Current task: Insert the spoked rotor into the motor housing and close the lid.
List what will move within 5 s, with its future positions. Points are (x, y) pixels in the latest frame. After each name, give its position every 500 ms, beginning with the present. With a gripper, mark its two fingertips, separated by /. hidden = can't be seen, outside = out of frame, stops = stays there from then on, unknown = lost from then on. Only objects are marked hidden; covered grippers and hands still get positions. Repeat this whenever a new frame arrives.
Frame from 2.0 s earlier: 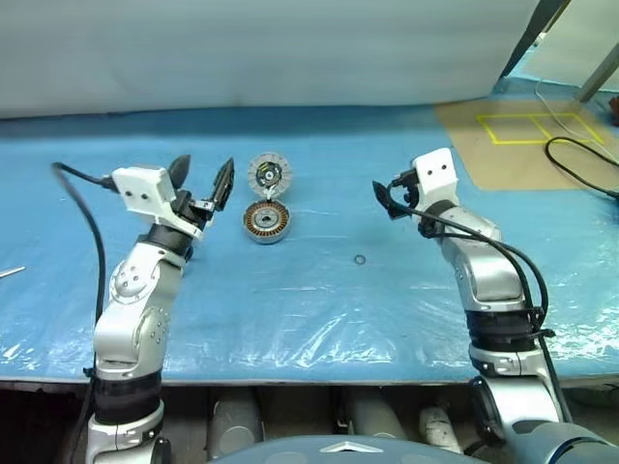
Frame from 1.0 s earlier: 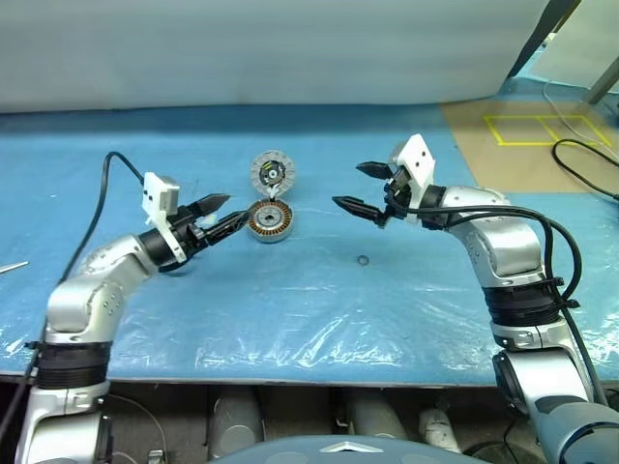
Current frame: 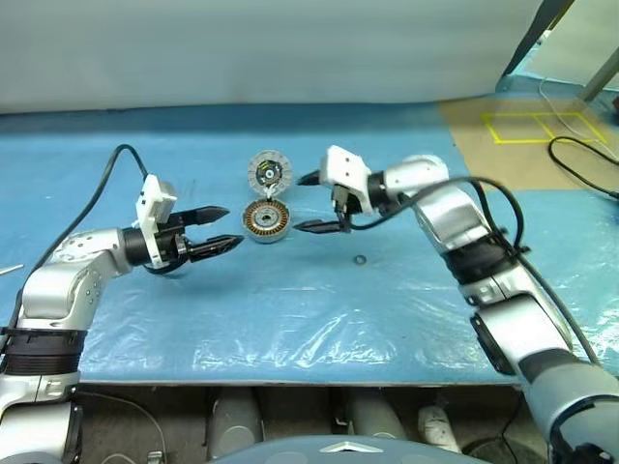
motor housing with copper coils: (266, 220) (269, 220) (266, 220) (268, 220) (270, 227) (278, 243) (283, 265) stops
round grey lid with circuit board: (270, 173) (273, 171) (271, 171) (271, 172) (264, 178) (254, 198) (240, 230) stops
left gripper: (230, 212)/(244, 238) (231, 238)/(248, 265) (227, 246)/(247, 272) (230, 248)/(251, 275) (235, 247)/(256, 274) (239, 244)/(257, 270) (246, 244)/(260, 271) (247, 246)/(263, 274) (241, 257)/(257, 286) stops
right gripper: (297, 183)/(293, 227) (263, 201)/(275, 241) (263, 207)/(273, 247) (266, 212)/(273, 246) (270, 224)/(278, 245) (281, 240)/(290, 261) (283, 256)/(292, 281) (267, 243)/(277, 278) (281, 243)/(308, 285) (281, 252)/(313, 287) (281, 259)/(316, 288)

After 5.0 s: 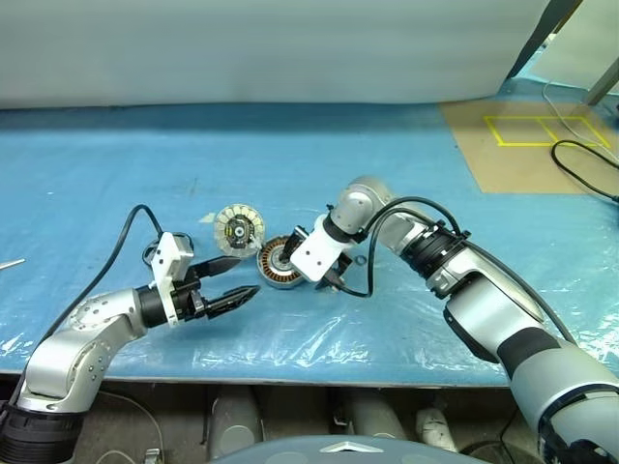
motor housing with copper coils: (282, 263) (279, 260) (294, 258) (295, 261) (283, 262) (284, 271) stops
round grey lid with circuit board: (239, 230) (244, 220) (267, 215) (277, 219) (274, 221) (278, 218) stops
left gripper: (242, 259)/(261, 287) (246, 257)/(264, 285) (252, 254)/(269, 282) (256, 254)/(272, 282) (255, 257)/(272, 285) (257, 254)/(273, 283) stops
right gripper: (281, 259)/(316, 288) (281, 258)/(300, 280) (298, 258)/(309, 279) (296, 260)/(304, 284) (277, 265)/(284, 287) (276, 266)/(279, 293) (283, 250)/(284, 280) (319, 251)/(313, 276) (355, 252)/(342, 273) (375, 251)/(358, 270) (373, 254)/(361, 269)

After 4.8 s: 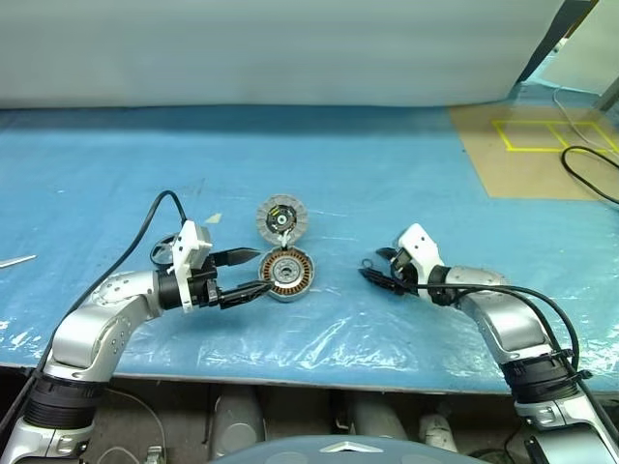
small dark ring washer: (367, 263) (368, 261) (353, 247) (318, 250) (291, 261) (284, 266) (282, 270) stops
left gripper: (262, 252)/(275, 283) (260, 252)/(275, 283) (258, 254)/(272, 285) (253, 262)/(266, 294) (250, 267)/(264, 300) stops
right gripper: (375, 251)/(359, 271) (370, 257)/(365, 266) (355, 243)/(350, 253) (320, 245)/(318, 257) (293, 254)/(293, 268) (286, 258)/(288, 271) (283, 262)/(285, 274) (283, 261)/(285, 274) (282, 260)/(284, 274) (281, 261)/(283, 276) (281, 261)/(285, 279)

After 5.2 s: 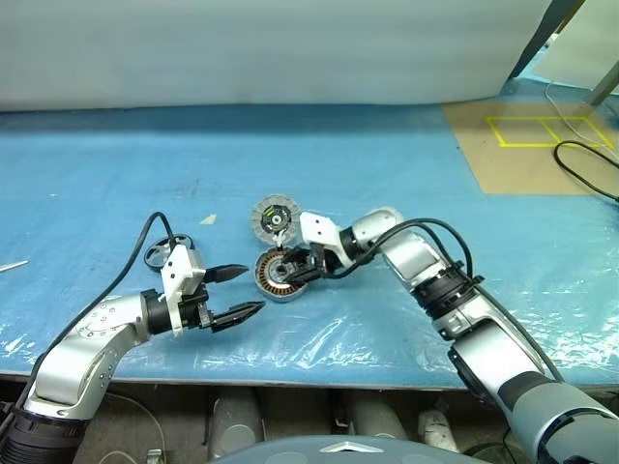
round grey lid with circuit board: (276, 219) (276, 219) (276, 219) (276, 219) (274, 219) (277, 219) (282, 219) (283, 219) (286, 219) stops
spoked rotor: (169, 253) (168, 253) (168, 253) (169, 253) (166, 254) (170, 252) (175, 250) (176, 250) (179, 248) stops
left gripper: (250, 268)/(266, 303) (250, 267)/(266, 302) (249, 271)/(265, 304) (249, 269)/(266, 304) (250, 267)/(265, 302) (220, 258)/(238, 290) (169, 215)/(180, 247) (171, 224)/(174, 254) (173, 230)/(172, 259) (178, 228)/(178, 257) (178, 227)/(179, 254)
right gripper: (281, 261)/(285, 280) (277, 246)/(278, 261) (272, 261)/(273, 266) (273, 266)/(274, 271) (266, 253)/(269, 257) (283, 215)/(284, 218) (335, 258)/(335, 263) (320, 243)/(320, 247) (311, 240)/(311, 243) (313, 246)/(313, 249) (315, 249)/(315, 253)

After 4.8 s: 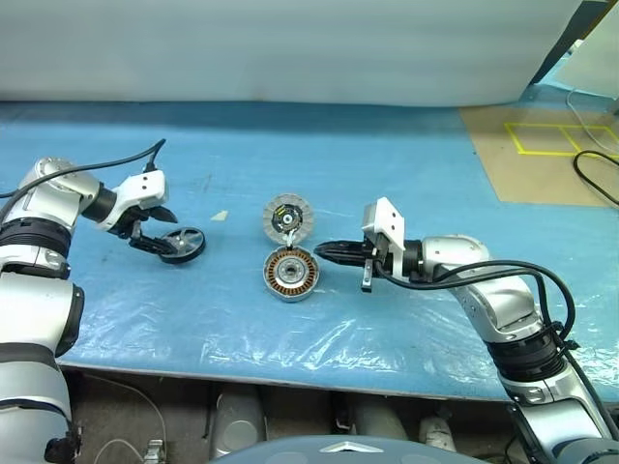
left gripper: (178, 222)/(177, 251) (179, 233)/(181, 258) (183, 231)/(185, 252) (183, 240)/(184, 263) (181, 244)/(179, 272) (178, 244)/(177, 274) (179, 243)/(179, 270) (181, 242)/(181, 265) (183, 240)/(184, 259) (185, 244)/(187, 258) (188, 246)/(190, 258)

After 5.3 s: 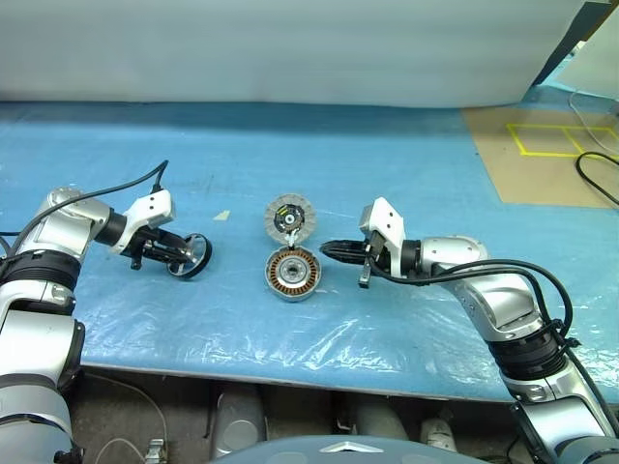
spoked rotor: (190, 256) (230, 244) (288, 253) (284, 258) (280, 263) (289, 272) (286, 273) (285, 272) (284, 271) (287, 271) (292, 271)
left gripper: (190, 247)/(192, 259) (228, 233)/(229, 247) (286, 240)/(284, 257) (284, 247)/(280, 263) (280, 251)/(276, 268) (282, 246)/(275, 274) (287, 235)/(283, 262) (265, 234)/(270, 257) (247, 222)/(260, 239) (256, 200)/(264, 209) (277, 197)/(278, 200)
right gripper: (320, 246)/(320, 250) (331, 237)/(331, 241) (340, 246)/(340, 249) (344, 249)/(344, 253) (343, 248)/(343, 252) (342, 248)/(342, 252) (338, 246)/(338, 250) (310, 253)/(310, 257) (282, 264)/(283, 268) (309, 236)/(309, 240) (336, 254)/(336, 258)

